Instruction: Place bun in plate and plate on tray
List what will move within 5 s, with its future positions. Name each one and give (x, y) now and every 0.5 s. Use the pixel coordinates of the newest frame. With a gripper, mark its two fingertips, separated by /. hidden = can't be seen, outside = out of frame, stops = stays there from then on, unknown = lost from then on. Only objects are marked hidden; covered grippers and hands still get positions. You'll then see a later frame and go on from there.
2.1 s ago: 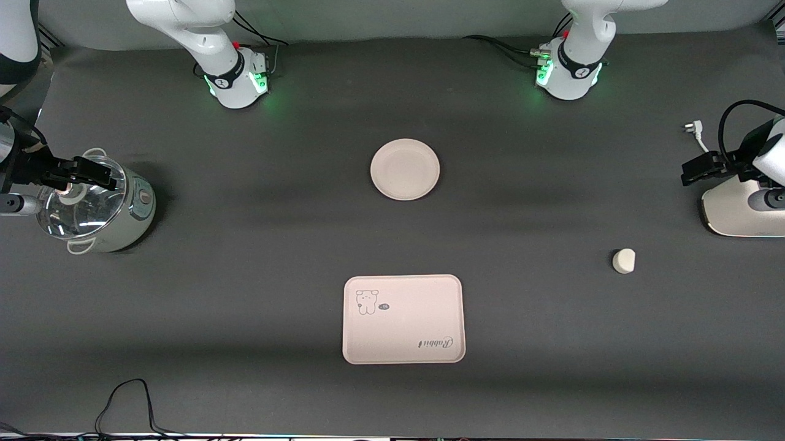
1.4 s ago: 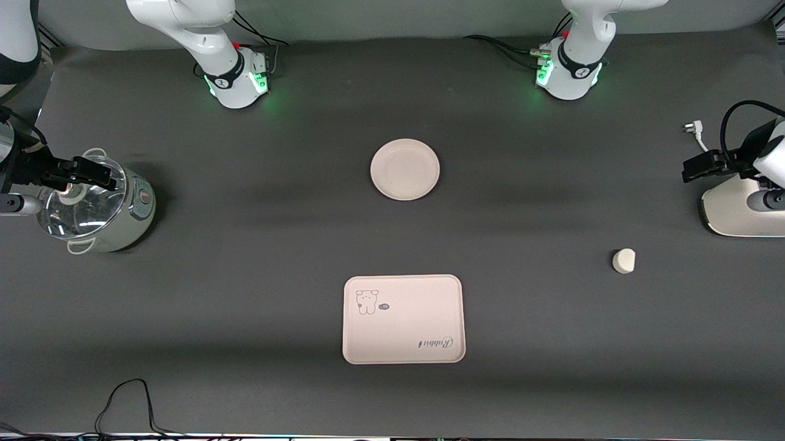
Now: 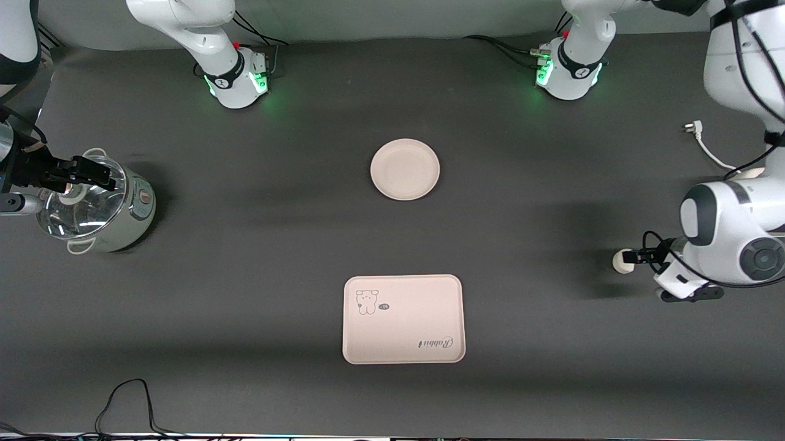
white bun: (624, 261) (624, 261) (625, 260) (635, 248) (677, 193) (626, 155) hidden hidden hidden hidden (406, 163)
robot's left gripper: (628, 255)/(664, 251) (613, 261)/(646, 258) (612, 261)/(634, 258) (624, 249)/(633, 248) (668, 197)/(680, 195) (635, 154)/(648, 152) (467, 144)/(479, 140) (403, 161)/(413, 158) (398, 165)/(407, 162) (392, 165)/(412, 158) (418, 173)/(450, 161)

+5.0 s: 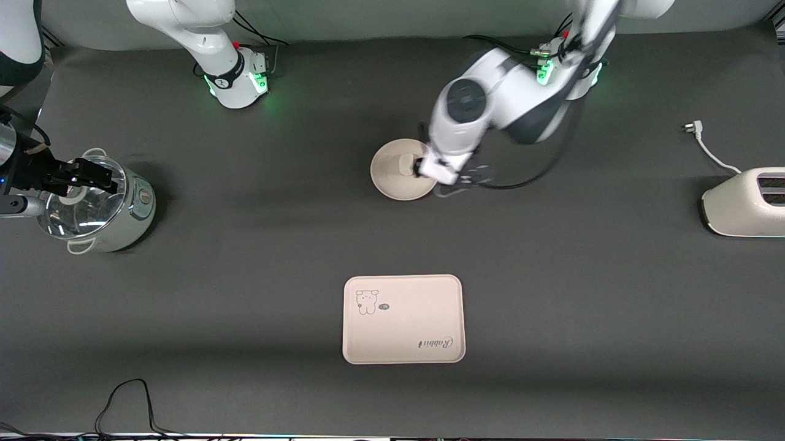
robot's left gripper: (425, 174)/(458, 161) (578, 187)/(618, 172) (669, 184)/(715, 173) (693, 184)/(745, 175) (690, 188)/(742, 179) (691, 188)/(743, 179) (694, 190)/(745, 180) (693, 186)/(743, 176) (690, 186)/(739, 176) stops
robot's right gripper: (69, 192)/(115, 189) (113, 186)/(156, 182) (213, 151)/(256, 151) (298, 118)/(340, 116) (329, 93)/(370, 87) (334, 113)/(371, 109) (345, 133)/(378, 129) (354, 158)/(383, 154) (357, 170)/(384, 167) (361, 172)/(381, 170) (368, 172)/(376, 172)

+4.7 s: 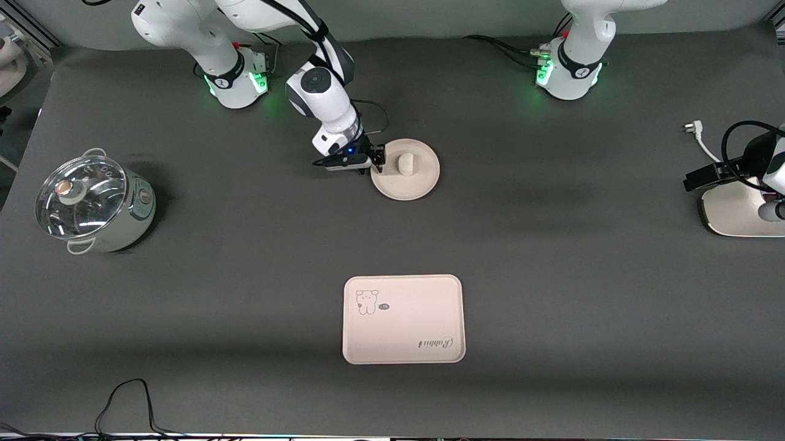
white bun: (406, 163) (406, 164) (408, 165) (412, 165) (412, 161) (410, 204) (414, 268) (416, 303) (412, 310) stops
round cream plate: (405, 169) (406, 170) (408, 170) (411, 170) (410, 168) (408, 211) (411, 275) (413, 311) (408, 317) stops
robot's right gripper: (363, 172)/(380, 170) (370, 172)/(374, 172) (372, 172)/(373, 172) (376, 171)/(377, 170) (370, 159)/(371, 159) (364, 206)/(366, 206) (371, 279)/(373, 279) (369, 305)/(370, 305) (371, 308)/(372, 309) (368, 308)/(377, 310) (345, 294)/(376, 301)

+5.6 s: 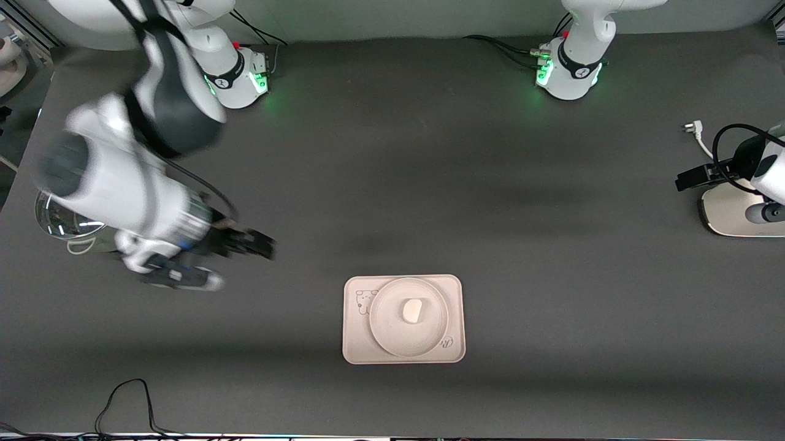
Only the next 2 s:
robot's right gripper: (230, 252)/(270, 254) (105, 198)/(149, 192) (74, 198)/(118, 195) (70, 195)/(116, 192) (68, 195)/(114, 192)

